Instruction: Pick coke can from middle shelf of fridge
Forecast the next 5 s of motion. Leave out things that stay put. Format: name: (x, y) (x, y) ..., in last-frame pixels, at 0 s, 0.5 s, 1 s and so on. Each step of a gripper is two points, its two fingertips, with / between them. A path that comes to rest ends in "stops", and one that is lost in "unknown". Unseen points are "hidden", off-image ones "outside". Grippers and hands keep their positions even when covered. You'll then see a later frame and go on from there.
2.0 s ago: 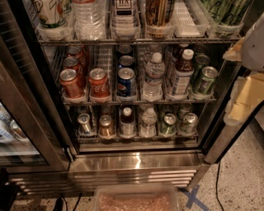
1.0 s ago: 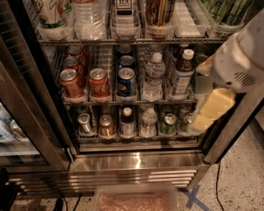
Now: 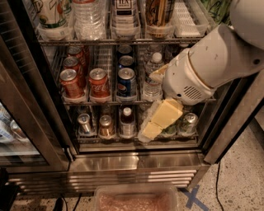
robot gripper with yellow fingers: (142, 140)/(150, 76) (124, 149)/(136, 87) (106, 149)/(124, 90) (94, 145)/(117, 91) (90, 144)/(117, 91) (84, 142)/(116, 93) (73, 139)/(115, 97) (71, 126)/(117, 91) (71, 117)/(121, 87) (71, 112)/(124, 87) (73, 112)/(125, 88)

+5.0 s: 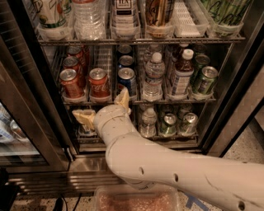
robot gripper with yellow fingers: (73, 112)/(125, 88) (74, 110)/(124, 87) (76, 106)/(121, 86) (79, 101)/(117, 85) (82, 97)/(113, 84) (82, 95)/(113, 82) (82, 92)/(113, 81) (83, 90)/(112, 81) (83, 88)/(110, 80) (84, 85)/(110, 78) (84, 84)/(110, 77)

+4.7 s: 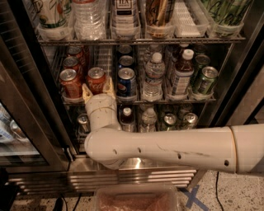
red Coca-Cola can: (97, 83) (97, 83) (97, 83) (97, 82) (95, 81) (95, 78) (95, 75) (98, 76) (109, 79) (120, 80) (127, 83)
robot gripper with yellow fingers: (84, 84)/(110, 77) (85, 84)/(109, 77) (85, 84)/(109, 77) (85, 83)/(109, 77) (84, 81)/(108, 75) (82, 78)/(107, 72) (81, 75)/(108, 69) (83, 75)/(111, 69) (94, 77)/(121, 71) (105, 77)/(131, 72) (113, 80)/(137, 75)

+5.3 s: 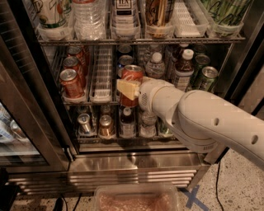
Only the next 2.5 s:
red Coca-Cola can: (131, 86) (126, 92) (126, 101) (129, 103) (130, 104) (121, 99)
robot gripper with yellow fingers: (118, 83)/(141, 77) (113, 91)/(137, 83) (112, 100)/(137, 90) (116, 102)/(140, 91) (117, 103)/(140, 92) (107, 101)/(130, 86)

